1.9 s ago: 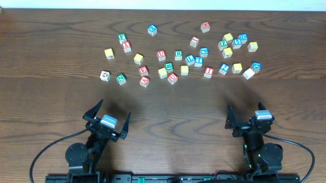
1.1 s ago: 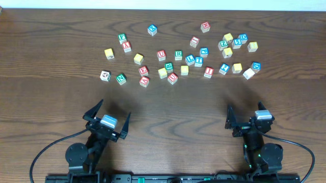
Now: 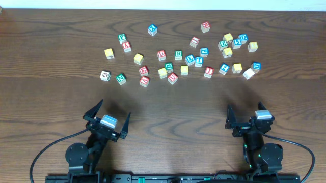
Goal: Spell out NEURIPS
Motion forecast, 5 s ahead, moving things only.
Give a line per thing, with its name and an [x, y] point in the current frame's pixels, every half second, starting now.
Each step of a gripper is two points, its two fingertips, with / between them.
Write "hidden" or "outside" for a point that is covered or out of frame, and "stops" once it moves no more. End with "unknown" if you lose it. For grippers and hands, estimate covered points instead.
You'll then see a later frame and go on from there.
left gripper: [103, 99]/[130, 112] [102, 99]/[130, 112] [101, 99]/[130, 111] [99, 97]/[128, 109] [91, 85]/[123, 93] [87, 64]/[121, 66] [81, 63]/[114, 57] [94, 64]/[123, 53] [99, 66]/[127, 52] [102, 72]/[130, 57] [105, 78]/[133, 61]

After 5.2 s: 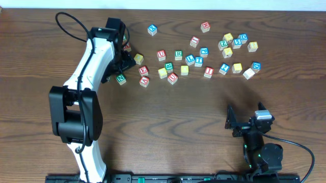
left gripper: [106, 80]/[134, 63] [108, 86]/[137, 69] [109, 86]/[138, 69] [110, 87]/[138, 70] [110, 87]/[138, 70] [110, 89]/[138, 73] [115, 85]/[131, 76] [117, 83]/[128, 77] stops

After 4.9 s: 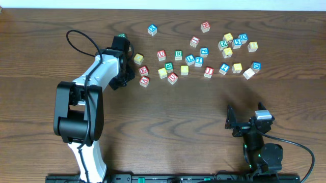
left gripper: [118, 85]/[128, 78] [117, 83]/[128, 77] [117, 82]/[127, 76] [106, 75]/[117, 73] [114, 95]/[125, 95] [128, 100]/[138, 100] [139, 102]/[148, 102] [140, 101]/[149, 101] stops

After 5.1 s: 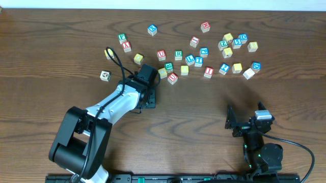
left gripper: [139, 101]/[151, 101] [139, 91]/[157, 91] [125, 61]/[156, 60] [132, 54]/[160, 50] [133, 66]/[161, 56] [132, 70]/[161, 59] [131, 75]/[160, 63] [131, 76]/[160, 64] [132, 77]/[159, 66] [134, 76]/[156, 67] [139, 74]/[151, 68]

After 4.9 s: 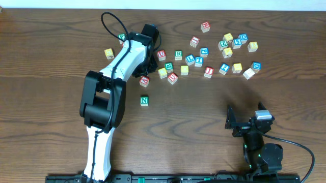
left gripper: [139, 74]/[151, 68] [139, 73]/[150, 68] [140, 67]/[151, 63] [135, 70]/[147, 68] [140, 81]/[151, 81] [157, 100]/[167, 100] [155, 103]/[165, 103] stops

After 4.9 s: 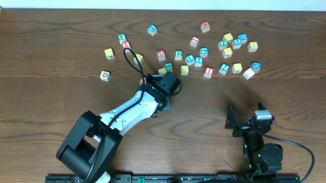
left gripper: [155, 103]/[165, 103] [155, 103]/[165, 103] [155, 103]/[165, 103] [155, 103]/[164, 103] [154, 104]/[164, 104] [154, 104]/[164, 104] [154, 104]/[164, 104] [154, 104]/[164, 104] [154, 105]/[164, 105] [152, 104]/[164, 104] [148, 104]/[160, 104]

